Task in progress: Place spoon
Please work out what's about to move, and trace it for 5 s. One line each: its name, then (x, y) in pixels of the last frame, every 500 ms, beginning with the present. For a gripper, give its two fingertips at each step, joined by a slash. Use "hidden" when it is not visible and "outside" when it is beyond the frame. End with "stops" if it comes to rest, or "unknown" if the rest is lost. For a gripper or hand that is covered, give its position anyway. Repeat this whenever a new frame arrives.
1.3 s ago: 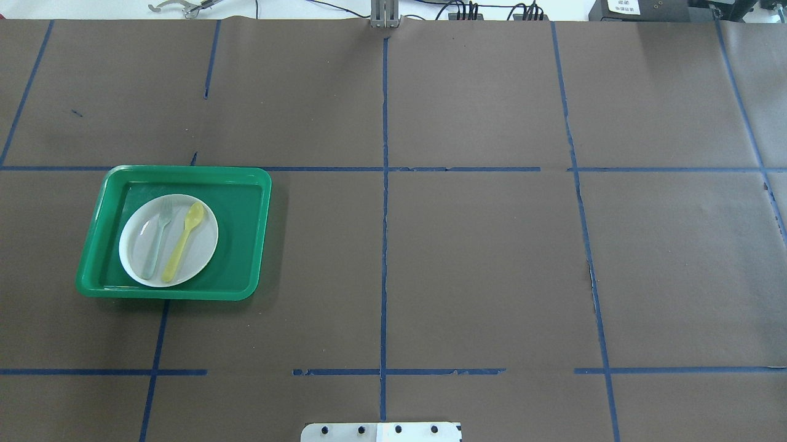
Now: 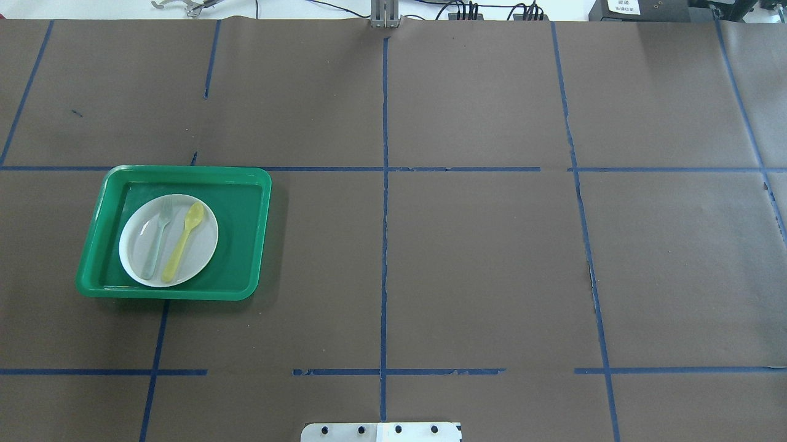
yellow plastic spoon: (183, 241) (183, 241) (183, 241) (183, 241) (183, 241) (183, 241) (183, 240) (192, 237) (214, 232) (230, 230) (235, 234)
robot's left gripper: outside outside/(29, 189) (124, 202)/(165, 210) (159, 222)/(195, 231) (164, 224)/(199, 234) (170, 226)/(197, 234) (180, 231)/(187, 232) (188, 229)/(194, 230) (217, 219)/(224, 220) (231, 223)/(238, 224) (234, 228)/(241, 228)

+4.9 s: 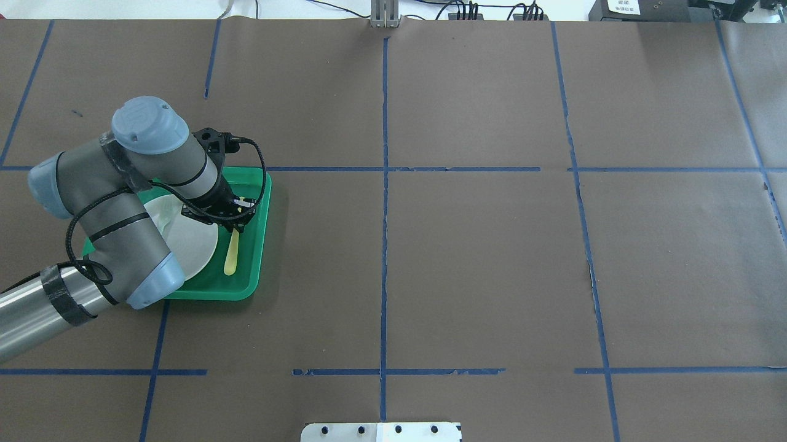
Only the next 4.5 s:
robot's left gripper: (234, 227)/(241, 227) (231, 226)/(247, 226) (169, 160)/(212, 160) (26, 115)/(73, 120) outside outside outside outside outside outside

